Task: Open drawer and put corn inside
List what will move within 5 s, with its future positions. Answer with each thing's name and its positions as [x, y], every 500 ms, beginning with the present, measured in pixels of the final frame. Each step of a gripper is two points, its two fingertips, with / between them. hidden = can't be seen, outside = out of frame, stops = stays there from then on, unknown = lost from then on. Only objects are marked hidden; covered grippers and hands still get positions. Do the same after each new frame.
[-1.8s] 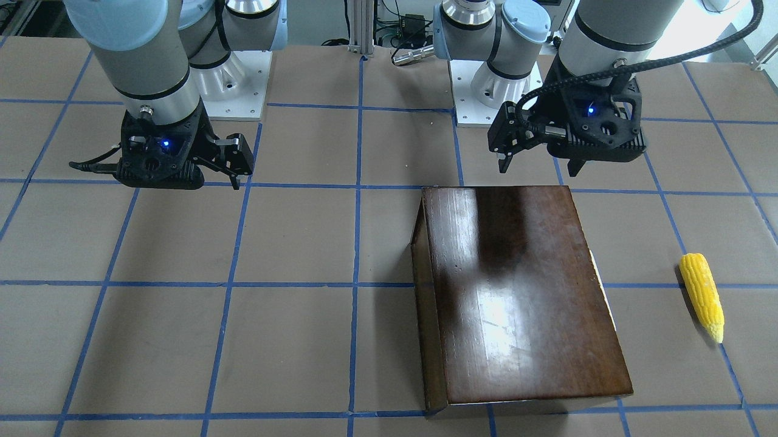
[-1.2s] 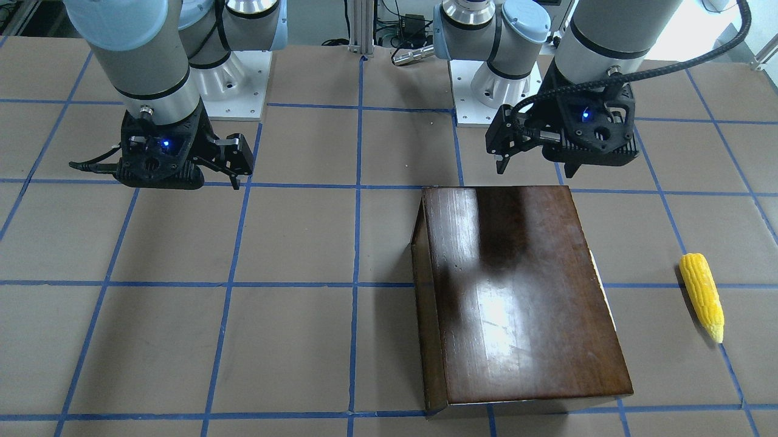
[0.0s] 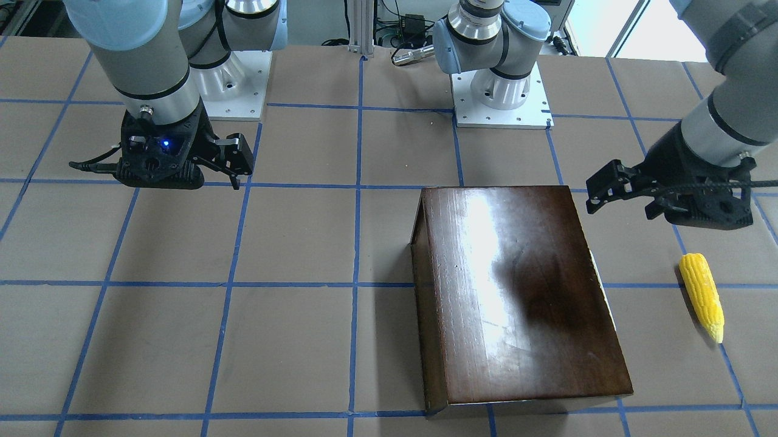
robot's left gripper: [641, 213]/[587, 208] [660, 252]/[610, 249] [659, 270]/[614, 266] [647, 281]/[608, 275] [639, 285]/[602, 280] [635, 288]/[598, 284] [629, 289]/[593, 286] [625, 290]/[590, 287] [625, 291]/[590, 288] [628, 297]/[592, 294] [633, 302]/[597, 299]

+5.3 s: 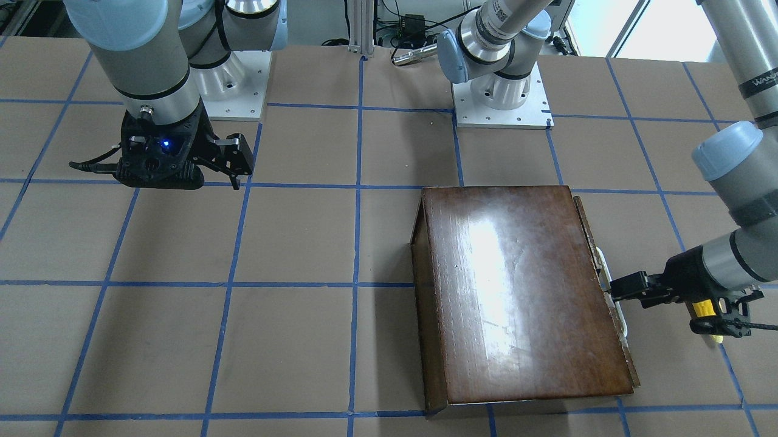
wooden drawer with metal handle: [540, 294] [551, 294] [562, 293] [573, 293] [581, 292] [588, 292] stops
robot's left gripper: [638, 303]/[602, 300] [648, 302]/[613, 300] [657, 301]/[623, 300] [665, 299]/[632, 300] [677, 296]/[645, 298] [683, 294]/[651, 296] [686, 293]/[654, 295] [688, 291]/[656, 293] [699, 287]/[665, 288] [726, 269]/[687, 271] [743, 269]/[700, 272]

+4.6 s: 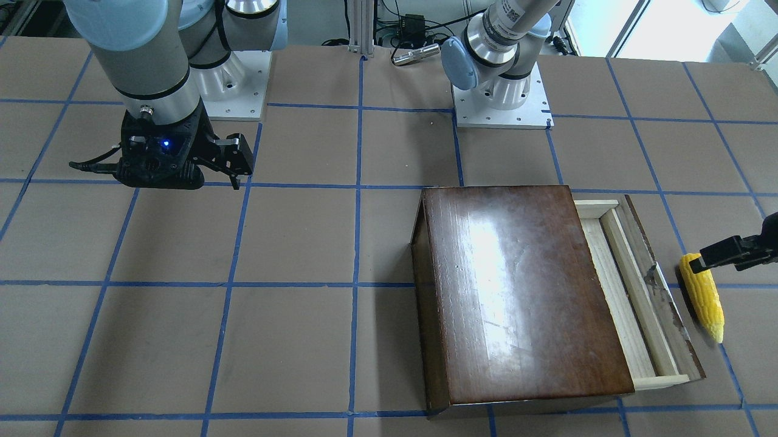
yellow corn cob: [701, 296] [701, 296] [701, 296] [701, 296] [703, 296] [706, 296] [719, 297] [732, 299] [719, 290] [705, 281] [690, 271]
robot's left gripper: [732, 266]/[692, 269] [747, 273]/[703, 274] [747, 283]/[703, 280] [734, 283]/[693, 276] [720, 286]/[681, 276] [714, 286]/[683, 278] [707, 285]/[694, 282] [728, 286]/[714, 282] [747, 278]/[732, 275] [736, 256]/[719, 254] [685, 250]/[668, 250]

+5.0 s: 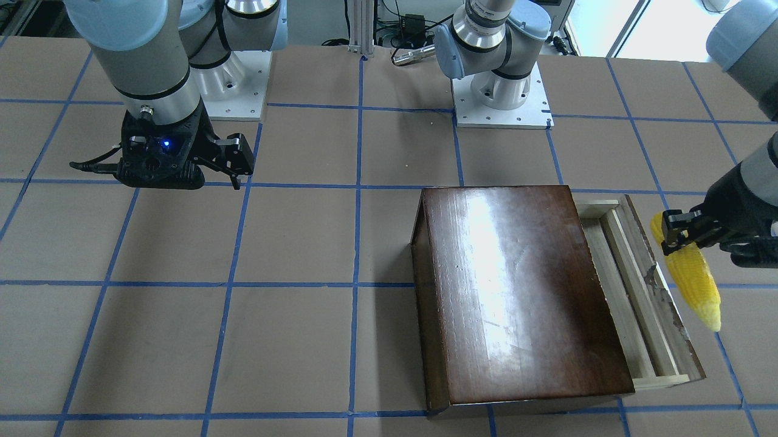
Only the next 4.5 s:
yellow corn cob: [689, 271] [656, 277] [642, 284] [630, 290] [622, 289] [616, 286] stops
robot's left gripper: [681, 251]/[665, 251] [647, 258]/[631, 257] [638, 265]/[623, 264] [646, 267]/[614, 264] [664, 259]/[611, 256] [661, 236]/[605, 233] [605, 197]/[544, 193] [551, 151]/[489, 143] [543, 154]/[482, 146] [571, 163]/[509, 159]

